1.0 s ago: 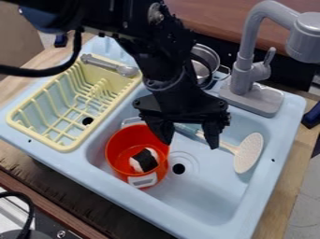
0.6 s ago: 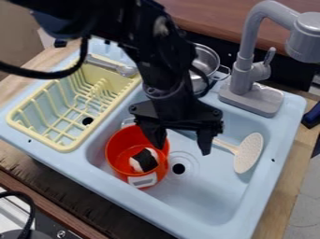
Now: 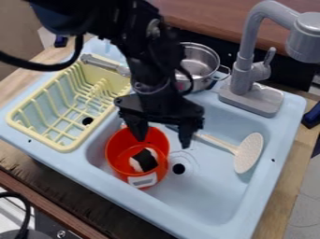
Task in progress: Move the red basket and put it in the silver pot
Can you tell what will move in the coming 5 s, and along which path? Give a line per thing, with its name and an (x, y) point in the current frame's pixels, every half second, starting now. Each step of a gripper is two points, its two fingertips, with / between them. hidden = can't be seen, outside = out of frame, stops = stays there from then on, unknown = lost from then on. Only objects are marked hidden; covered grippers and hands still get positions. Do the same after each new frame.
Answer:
red basket with gray handles: (138, 155) (138, 155) (138, 155) (138, 156) (136, 157) (142, 143) (145, 95) (148, 53) (146, 38) (160, 37) (175, 39)
black and white toy sushi: (144, 160) (144, 160) (145, 161) (145, 160) (140, 152) (136, 152) (141, 103) (145, 61) (143, 46) (160, 44) (174, 47)
black robot gripper: (141, 140)/(185, 148) (146, 155)/(186, 163) (147, 157)/(180, 162) (150, 160)/(174, 162) (159, 163)/(167, 166) (170, 144)/(181, 145) (175, 90)/(185, 89) (178, 44)/(187, 41) (173, 29)/(180, 26) (185, 26)/(193, 23) (198, 28)/(206, 24)

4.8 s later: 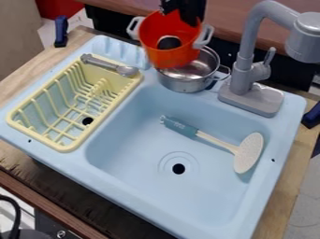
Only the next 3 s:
red basket with gray handles: (170, 37) (182, 42) (185, 49) (186, 59) stops
black and white toy sushi: (169, 45) (181, 49) (185, 57) (187, 65) stops
black robot gripper: (194, 26)/(202, 22) (205, 30)/(213, 25) (207, 36)/(214, 31) (198, 41)/(216, 30) (189, 44)/(216, 27) (178, 48)/(213, 27) (151, 71)/(194, 53)

